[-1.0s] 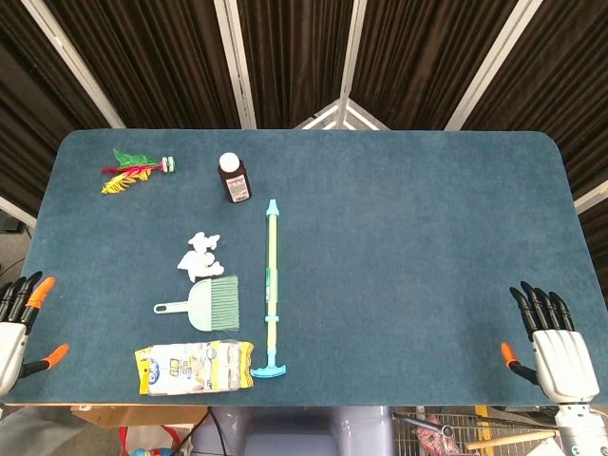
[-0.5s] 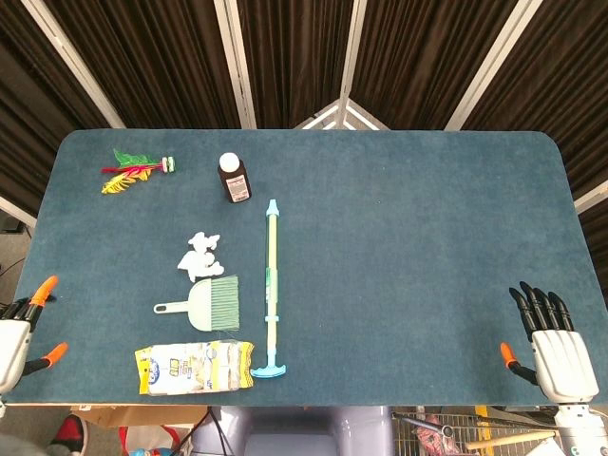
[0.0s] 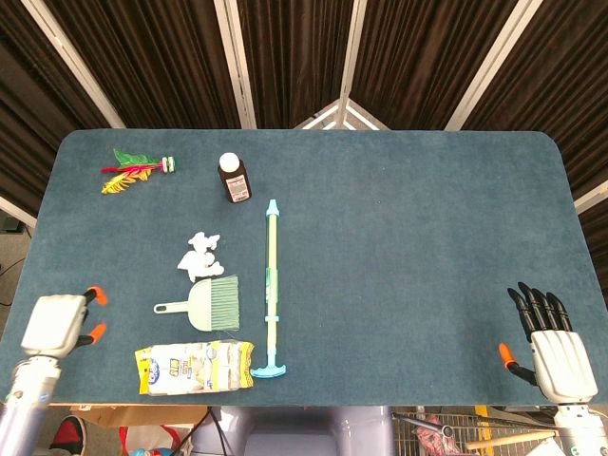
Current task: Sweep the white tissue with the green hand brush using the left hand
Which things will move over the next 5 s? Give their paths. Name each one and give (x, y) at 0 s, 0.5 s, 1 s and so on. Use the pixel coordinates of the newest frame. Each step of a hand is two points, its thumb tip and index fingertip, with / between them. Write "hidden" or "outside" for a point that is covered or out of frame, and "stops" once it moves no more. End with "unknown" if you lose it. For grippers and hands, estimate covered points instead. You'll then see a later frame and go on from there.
green hand brush: (204, 304) (204, 304) (204, 304) (202, 304) (211, 277) (208, 257) (147, 246) (90, 221) (150, 231) (112, 235) (75, 233)
large crumpled white tissue: (199, 265) (199, 265) (199, 265) (199, 265) (199, 265) (199, 265) hidden (136, 268) (136, 268) (130, 267) (127, 265)
small crumpled white tissue: (203, 241) (203, 241) (203, 241) (203, 241) (203, 241) (203, 241) hidden (172, 230) hidden (143, 229) (143, 229)
left robot hand: (104, 326)/(104, 302) (146, 318)/(146, 297) (175, 315)/(176, 298) (173, 311)/(173, 297) (178, 281)/(178, 265) (177, 260)/(179, 243) (116, 251)/(117, 235) (52, 231)/(50, 215) (118, 237)/(118, 222) (81, 243)/(79, 227) (37, 245)/(34, 230)

